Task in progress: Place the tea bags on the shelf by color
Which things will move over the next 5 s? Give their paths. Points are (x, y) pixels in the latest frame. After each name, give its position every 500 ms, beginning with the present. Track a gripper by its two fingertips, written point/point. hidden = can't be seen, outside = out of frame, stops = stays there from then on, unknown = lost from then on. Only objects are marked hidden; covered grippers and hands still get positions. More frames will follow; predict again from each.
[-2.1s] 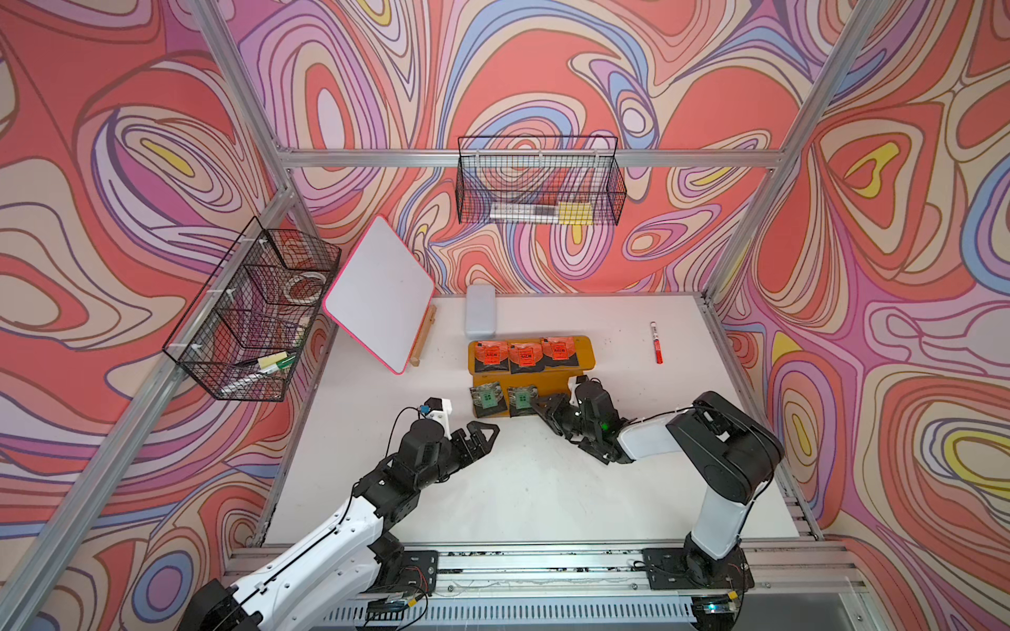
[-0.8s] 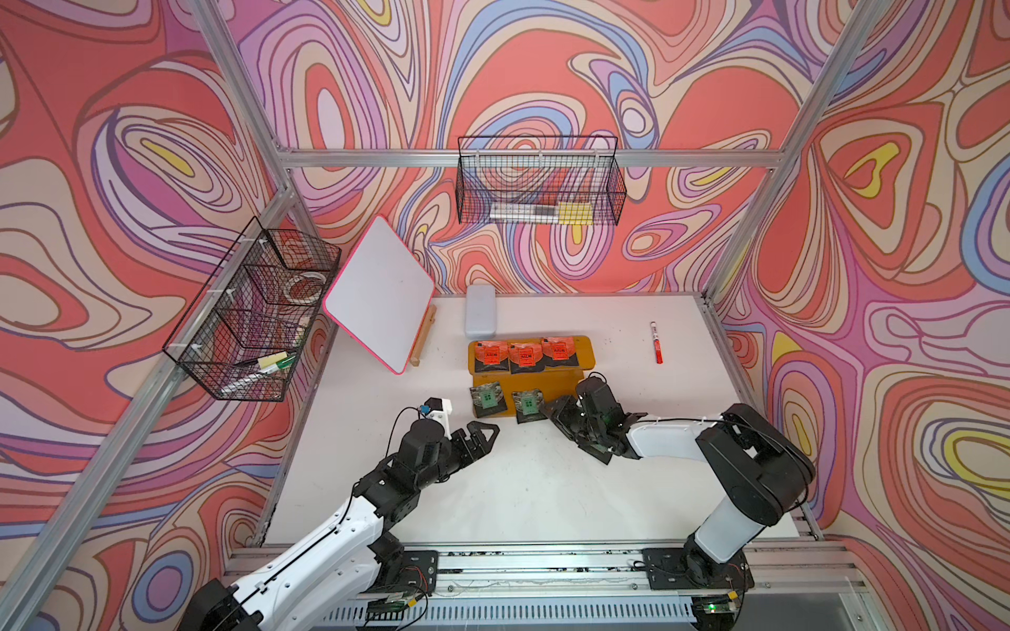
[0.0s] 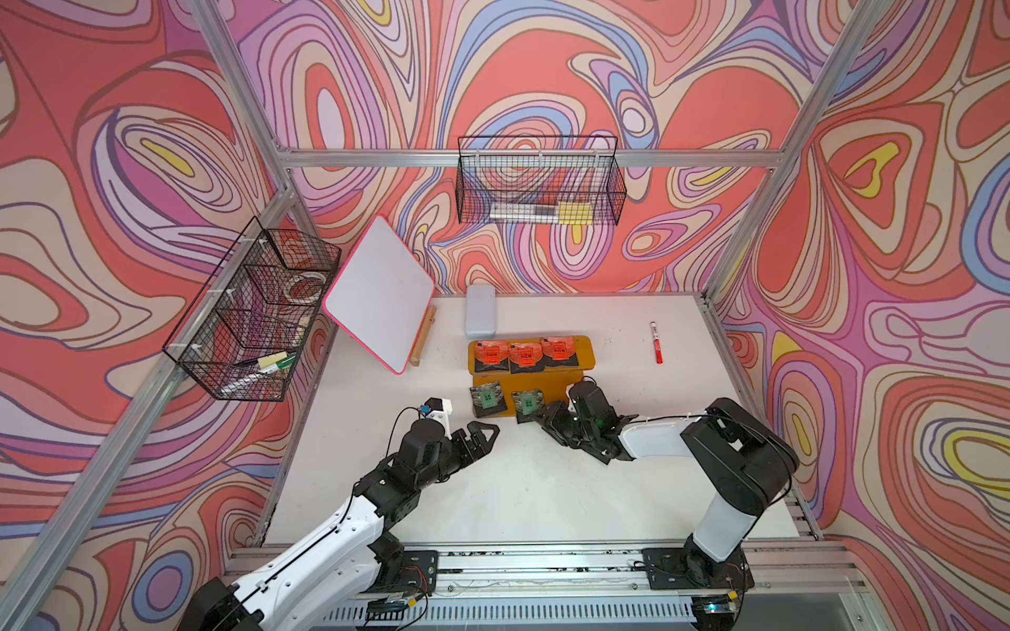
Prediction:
green tea bag: (598, 446) (598, 446) (598, 446) (598, 446) (598, 446) (598, 443) (598, 442) (594, 440) (580, 434) (569, 431) (552, 432)
robot's left gripper: (475, 443)/(497, 429) (474, 444)/(497, 429) (474, 444)/(497, 429) (474, 445)/(499, 430) (482, 448)/(507, 434) (496, 449)/(522, 437) (498, 449)/(524, 438) (498, 449)/(523, 438) (501, 453)/(526, 442) stops
robot's right gripper: (532, 416)/(543, 427) (524, 407)/(534, 418) (521, 407)/(531, 418) (529, 412)/(539, 423) (559, 417)/(573, 427) (594, 443)/(615, 454) (608, 438)/(628, 449) (599, 432)/(617, 443) (584, 427)/(599, 434) (574, 419)/(587, 425) (557, 422)/(568, 427)

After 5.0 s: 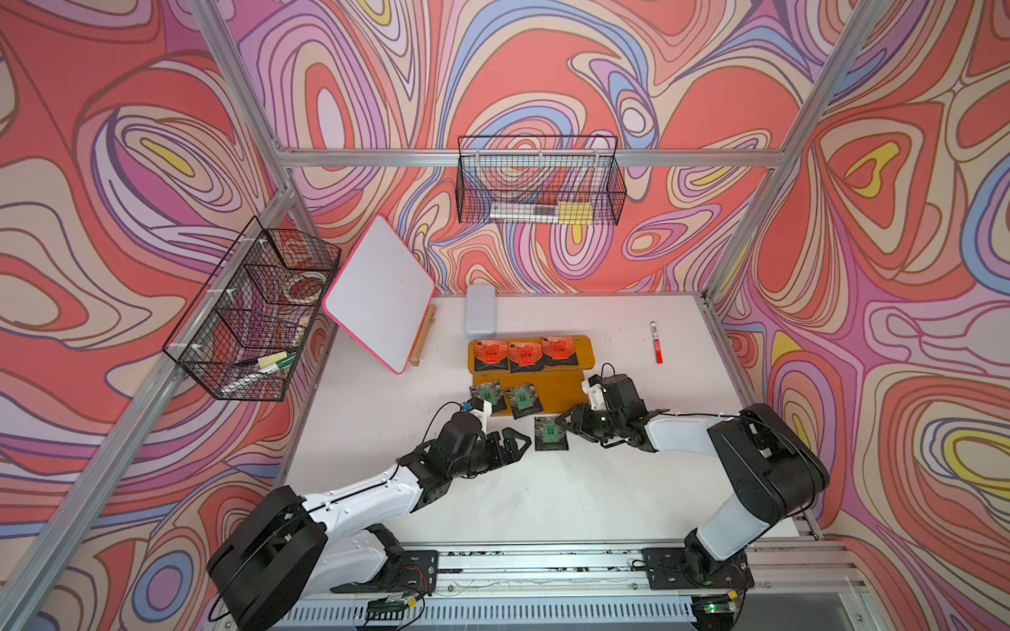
robot's left gripper: (507, 451)/(530, 442) (520, 448)/(540, 441) (536, 440)/(554, 434) stops
robot's right gripper: (557, 422)/(568, 427) (564, 426)/(576, 432) (571, 441)/(581, 448) (568, 440)/(577, 448) (564, 440)/(572, 448) (561, 440)/(567, 447) (562, 439)/(567, 445) (568, 443)/(574, 450) (564, 444)/(570, 450) (561, 440)/(566, 446) (557, 436)/(562, 442)

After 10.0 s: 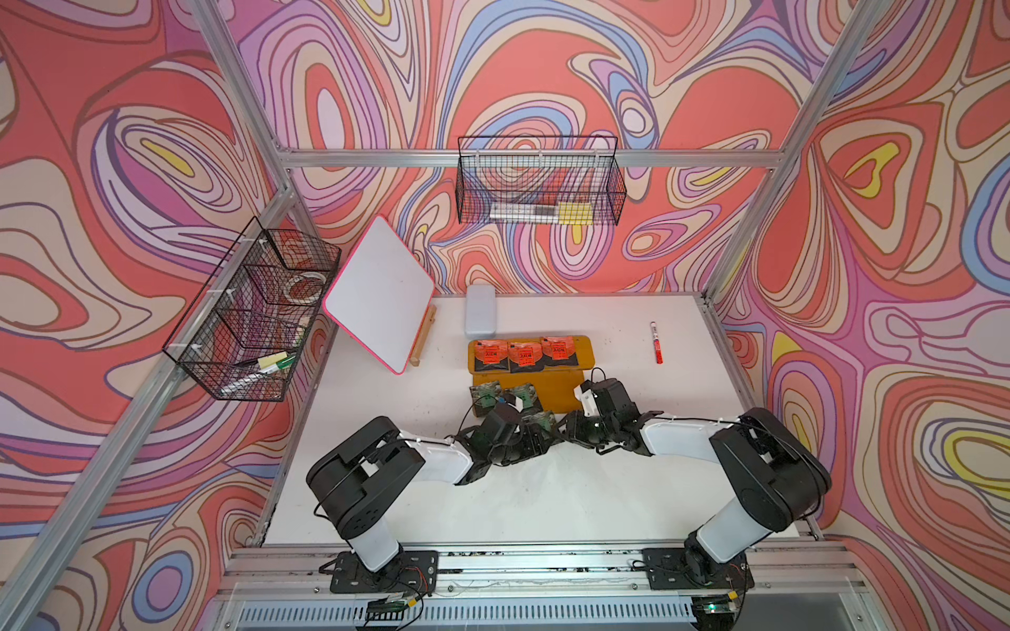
green tea bag: (544, 426) (546, 426) (548, 426) (548, 426) (554, 424) (565, 415) (566, 407) (565, 405) (565, 398) stops
robot's left gripper: (535, 446)/(554, 439) (535, 446)/(554, 439) (535, 446)/(554, 439) (535, 446)/(554, 439) (535, 437)/(557, 430) (519, 429)/(545, 424) (507, 432)/(534, 427) (501, 438)/(529, 433) stops
robot's right gripper: (553, 431)/(563, 435) (550, 435)/(556, 438) (553, 435)/(558, 437) (557, 435)/(558, 436) (562, 432)/(563, 433) (574, 421)/(576, 422) (572, 410)/(573, 410) (576, 411)/(578, 412) (576, 404)/(577, 404) stops

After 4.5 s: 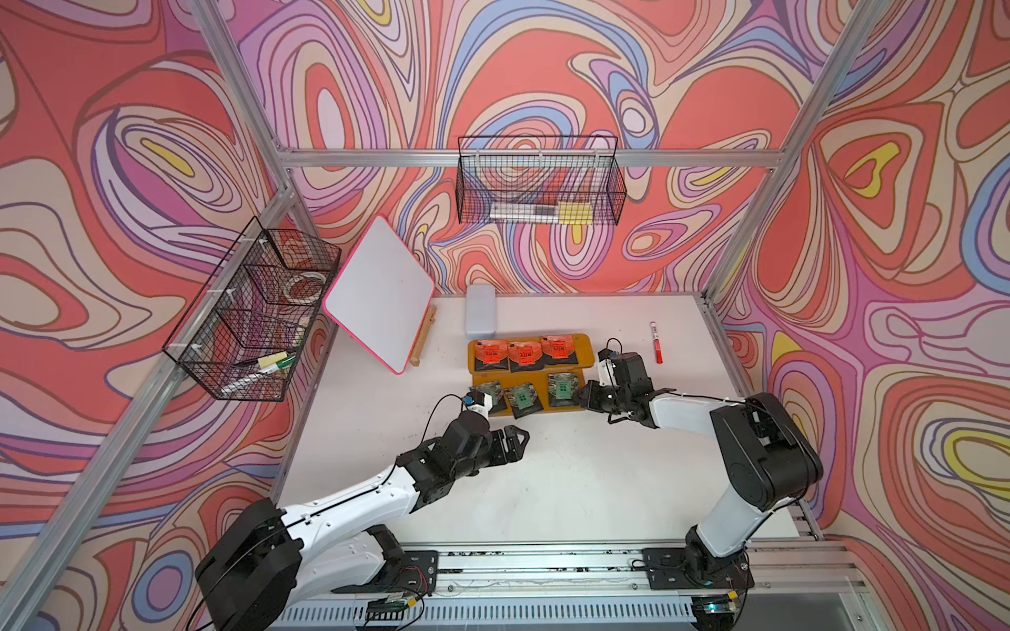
robot's left gripper: (500, 441)/(528, 436) (500, 441)/(528, 436) (499, 441)/(527, 435) (477, 433)/(506, 424) (484, 432)/(510, 421) (487, 425)/(514, 413) (488, 419)/(514, 407) (483, 417)/(508, 405) (495, 422)/(521, 411) (521, 424)/(546, 414) (525, 422)/(550, 412)
robot's right gripper: (575, 396)/(576, 396) (574, 396)/(579, 397) (577, 394)/(586, 397) (586, 395)/(602, 402) (594, 392)/(611, 398) stops

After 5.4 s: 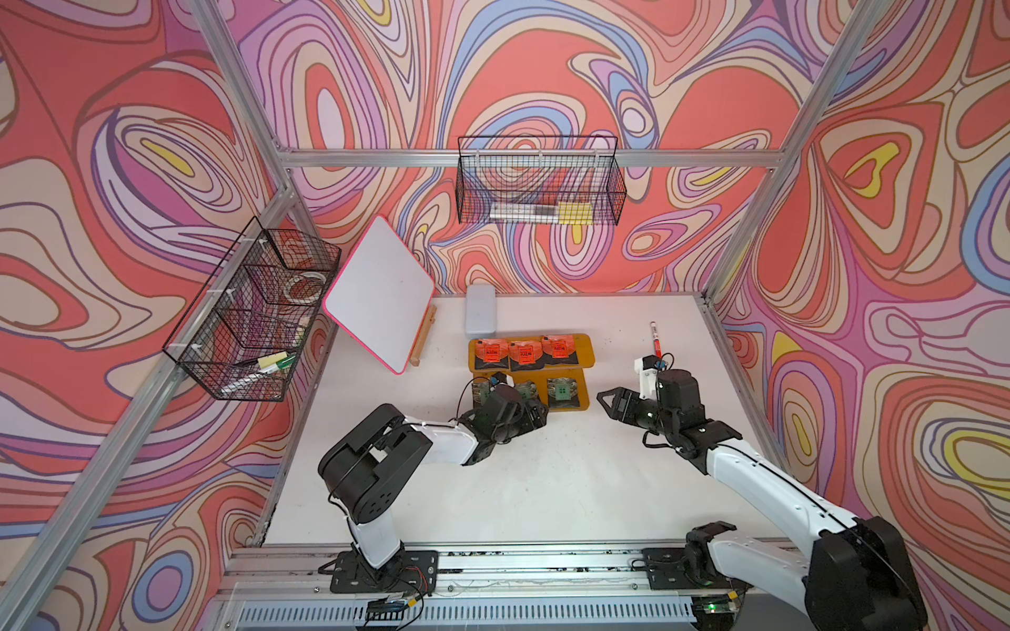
robot's left gripper: (523, 419)/(548, 409) (522, 417)/(547, 407) (520, 416)/(545, 405) (515, 419)/(541, 408) (472, 414)/(508, 407) (428, 405)/(471, 406) (384, 382)/(429, 381) (381, 392)/(421, 390) (386, 377)/(425, 376) stops
robot's right gripper: (599, 396)/(618, 402) (600, 397)/(618, 402) (600, 396)/(618, 402) (601, 395)/(620, 400) (608, 394)/(628, 398) (620, 379)/(658, 382) (641, 370)/(683, 376) (659, 360)/(701, 370) (658, 351)/(700, 359) (647, 352)/(688, 356) (639, 373)/(677, 377)

